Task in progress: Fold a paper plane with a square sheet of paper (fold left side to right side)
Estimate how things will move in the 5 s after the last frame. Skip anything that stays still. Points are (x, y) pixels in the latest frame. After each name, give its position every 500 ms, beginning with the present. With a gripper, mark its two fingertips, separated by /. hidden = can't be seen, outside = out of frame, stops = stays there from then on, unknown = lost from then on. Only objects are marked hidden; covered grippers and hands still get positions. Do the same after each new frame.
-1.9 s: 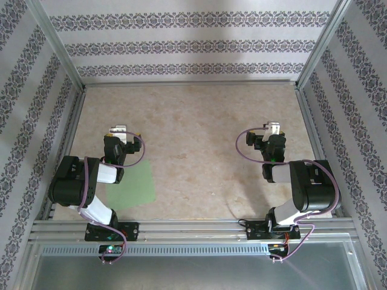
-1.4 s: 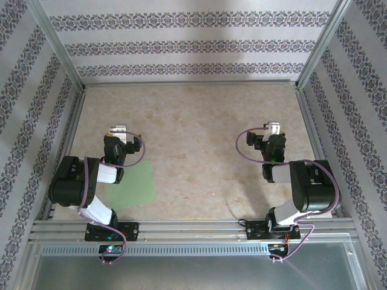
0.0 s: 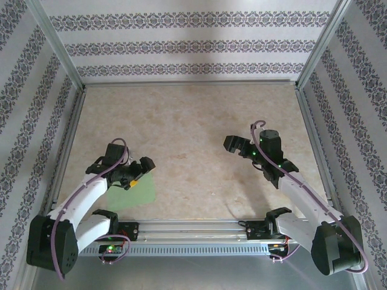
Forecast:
green square paper sheet: (129, 184) (145, 178) (161, 171) (180, 165) (190, 163) stops
robot's left gripper: (138, 180)/(153, 168) (147, 182)/(163, 171) (167, 174)/(183, 164) (193, 167)/(209, 158) (204, 164)/(219, 155) (200, 155)/(216, 147) (168, 163)/(184, 153) (171, 172)/(187, 162) stops
robot's right gripper: (226, 139)/(241, 144) (229, 141)/(246, 145) (233, 143)/(252, 146) (238, 145)/(258, 149) (243, 147)/(262, 152) (239, 145)/(259, 149) (209, 143)/(228, 142) (197, 145)/(215, 142) (193, 146)/(212, 143) (191, 150)/(209, 146) (190, 156)/(203, 153)

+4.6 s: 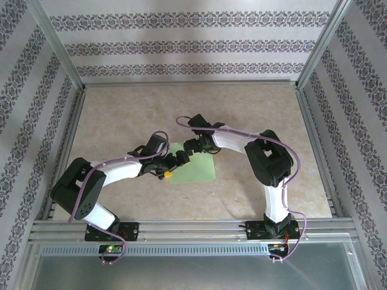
green square paper sheet: (191, 163) (189, 163) (189, 161) (209, 141) (205, 140) (202, 139) (201, 137) (201, 142) (200, 158) (194, 166) (193, 167)
robot's left gripper: (172, 172)/(188, 163) (173, 172)/(188, 162) (170, 164)/(185, 154) (157, 149)/(167, 142) (171, 131)/(175, 132) (186, 130)/(186, 135) (186, 134)/(186, 134) (187, 136)/(187, 136) (186, 155)/(186, 155) (180, 162)/(180, 162) (178, 162)/(179, 162)
robot's right gripper: (190, 151)/(208, 148) (190, 156)/(202, 154) (192, 157)/(197, 156) (202, 138)/(206, 138) (206, 131)/(207, 131) (198, 132)/(199, 131) (203, 126)/(204, 125) (207, 127)/(213, 127) (215, 145)/(227, 148) (215, 155)/(218, 156) (210, 163)/(210, 163)

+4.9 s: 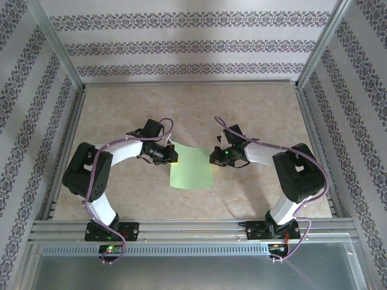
green square paper sheet: (192, 167) (196, 167) (198, 167) (200, 167) (201, 167) stops
robot's left gripper: (178, 162)/(178, 162) (178, 159)/(184, 157) (185, 159)/(191, 157) (192, 159)/(197, 158) (194, 159)/(197, 158) (196, 157)/(196, 157) (196, 158)/(196, 158) (194, 154)/(197, 153) (181, 155)/(190, 154) (186, 164)/(197, 163) (190, 166)/(198, 165)
robot's right gripper: (210, 162)/(211, 162) (210, 164)/(210, 164) (209, 164)/(209, 164) (208, 164)/(208, 164) (210, 156)/(215, 158) (201, 159)/(205, 163) (198, 161)/(200, 163) (200, 161)/(200, 162) (205, 162)/(206, 163) (209, 165)/(209, 165) (210, 166)/(211, 166)

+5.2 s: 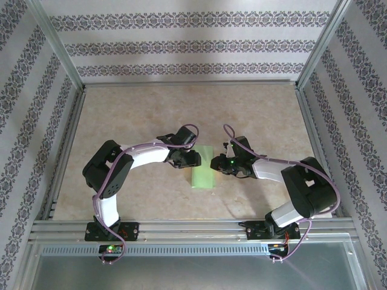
robot's right gripper: (210, 166)/(213, 167) (220, 161)/(226, 164) (222, 163)/(228, 165) (221, 163)/(227, 165) (219, 163)/(225, 165) (219, 163)/(225, 165) (219, 163)/(225, 166) (219, 164)/(225, 166) (214, 165)/(215, 166) (208, 169)/(208, 169) (209, 169)/(209, 169)

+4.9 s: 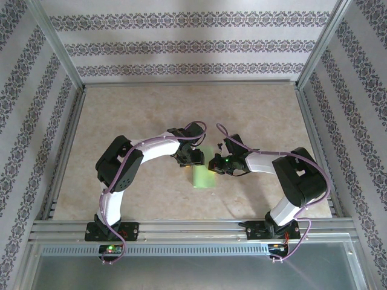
robot's left gripper: (190, 166)/(200, 165) (188, 159)/(197, 158) (200, 166)/(203, 165) (195, 169)/(198, 169) (187, 168)/(189, 168) (198, 164)/(199, 164) (200, 169)/(201, 168) (200, 168)/(201, 168) (200, 168)/(201, 168) (200, 168)/(201, 168) (195, 174)/(196, 174)
robot's right gripper: (209, 169)/(209, 169) (209, 169)/(209, 169) (209, 169)/(209, 169) (209, 169)/(209, 169) (209, 169)/(210, 169) (209, 169)/(210, 169) (209, 169)/(210, 169) (210, 167)/(210, 167) (203, 158)/(204, 158) stops

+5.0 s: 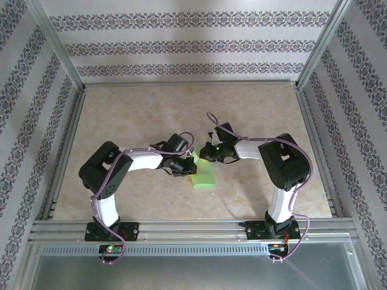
robot's left gripper: (195, 174)/(196, 174) (192, 183)/(193, 182) (193, 177)/(194, 177) (199, 179)/(200, 179) (195, 184)/(196, 184) (192, 188)/(193, 188) (196, 165)/(196, 165) (197, 169)/(198, 169) (198, 170)/(199, 170) (199, 170)/(199, 170) (200, 167)/(201, 167)
robot's right gripper: (200, 157)/(201, 157) (200, 157)/(201, 157) (200, 157)/(200, 157) (200, 157)/(200, 157) (200, 157)/(201, 157) (200, 157)/(200, 157) (200, 157)/(200, 157) (200, 157)/(200, 157) (204, 152)/(206, 152) (205, 177)/(205, 177) (205, 182)/(206, 182)

